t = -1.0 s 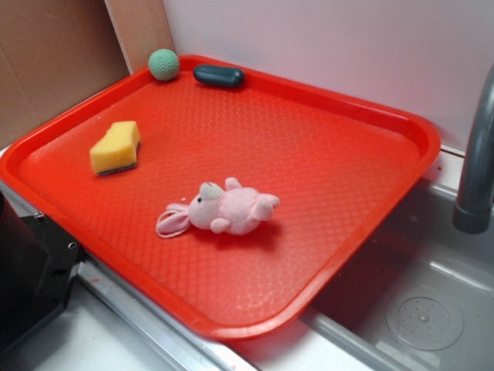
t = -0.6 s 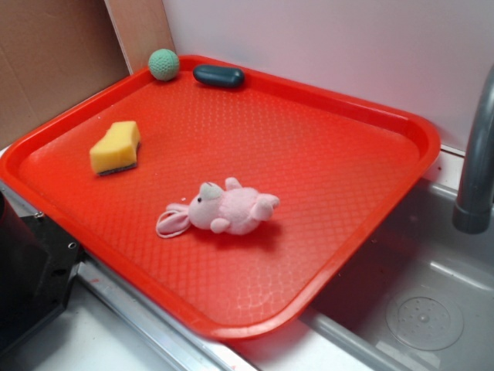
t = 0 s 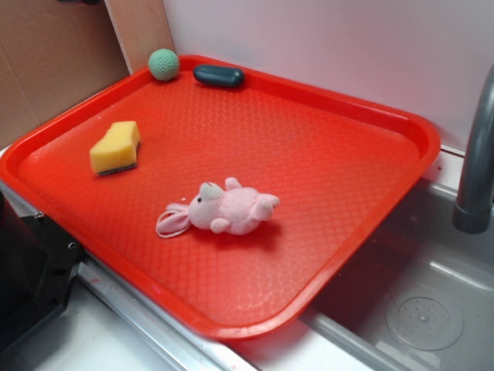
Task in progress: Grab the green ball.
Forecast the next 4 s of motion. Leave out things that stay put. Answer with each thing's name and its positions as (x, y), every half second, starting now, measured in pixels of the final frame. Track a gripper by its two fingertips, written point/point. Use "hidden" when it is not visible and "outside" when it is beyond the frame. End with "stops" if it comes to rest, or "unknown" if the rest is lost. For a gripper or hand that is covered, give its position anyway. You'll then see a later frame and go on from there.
green ball: (164, 65) (164, 65) (164, 65) (164, 65) (165, 65) (168, 66) (164, 64) (153, 58) (142, 53)
robot's right gripper: outside (58, 13)/(114, 12) (92, 47)/(144, 45) (117, 52)/(165, 50) (136, 62)/(181, 62) (153, 67)/(179, 67) (153, 65)/(173, 67) (146, 49)/(164, 53) (127, 54)/(144, 57)

